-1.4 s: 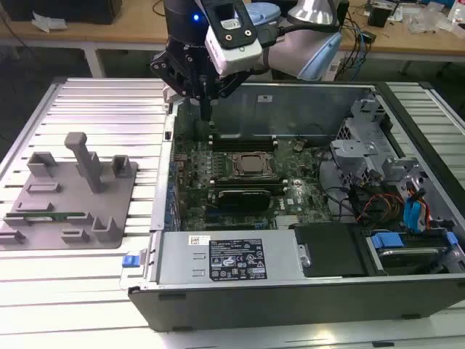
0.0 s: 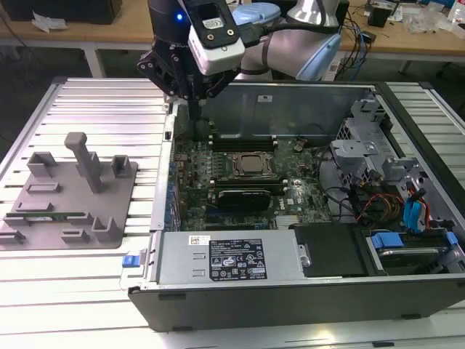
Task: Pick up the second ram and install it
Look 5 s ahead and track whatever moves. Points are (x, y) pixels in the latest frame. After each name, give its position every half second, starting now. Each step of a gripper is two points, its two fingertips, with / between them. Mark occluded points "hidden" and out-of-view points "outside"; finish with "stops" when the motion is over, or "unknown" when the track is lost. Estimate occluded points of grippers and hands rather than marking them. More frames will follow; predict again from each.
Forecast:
gripper: (194, 131)/(194, 131) (190, 131)/(190, 131) (184, 131)/(184, 131) (175, 131)/(175, 131) (168, 131)/(168, 131) (161, 131)/(161, 131) (153, 131)/(153, 131) (146, 131)/(146, 131) (143, 132)/(143, 132) (137, 132)/(137, 132) (129, 132)/(129, 132)

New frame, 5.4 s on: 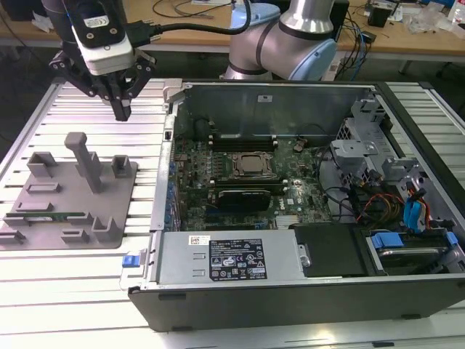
gripper: (125, 132)/(125, 132) (119, 133)/(119, 133) (111, 134)/(111, 134) (101, 136)/(101, 136) (86, 139)/(86, 139) (76, 141)/(76, 141) (65, 143)/(65, 143) (59, 147)/(59, 147) (54, 149)/(54, 149) (50, 153)/(50, 153) (48, 163)/(48, 163)

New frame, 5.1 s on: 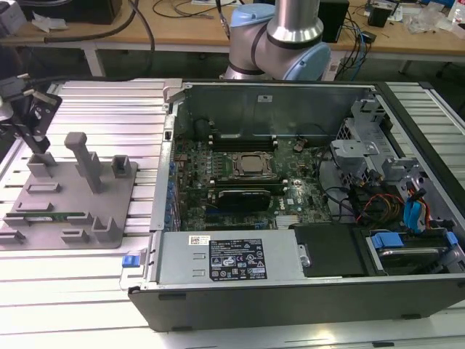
gripper: (48, 165)/(48, 165) (46, 172)/(46, 172) (45, 178)/(45, 178) (45, 179)/(45, 179) (45, 179)/(45, 179) (46, 179)/(46, 179) (45, 179)/(45, 179) stops

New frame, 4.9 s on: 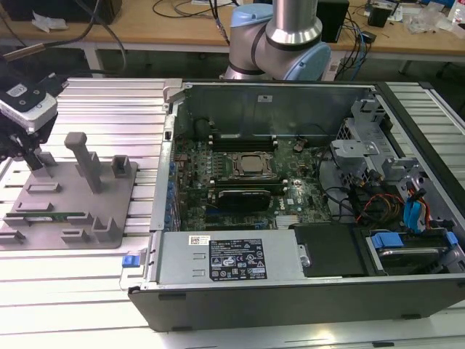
gripper: (42, 179)/(42, 179) (41, 179)/(41, 179) (40, 180)/(40, 180) (39, 181)/(39, 181) (39, 181)/(39, 181) (38, 182)/(38, 182) (38, 184)/(38, 184) (39, 185)/(39, 185) (37, 187)/(37, 187) (34, 189)/(34, 189) (31, 191)/(31, 191)

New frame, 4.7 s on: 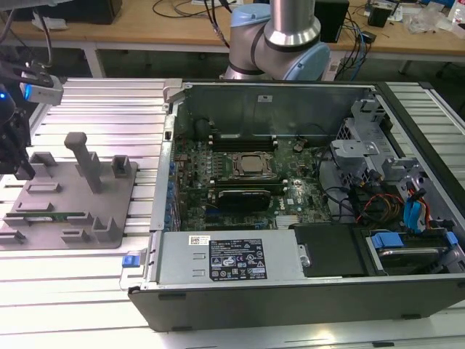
gripper: (33, 190)/(33, 190) (29, 192)/(29, 192) (25, 193)/(25, 193) (21, 194)/(21, 194) (20, 201)/(20, 201) (26, 206)/(26, 206) (32, 213)/(32, 213) (39, 218)/(39, 218) (39, 219)/(39, 219) (39, 219)/(39, 219) (42, 216)/(39, 225)

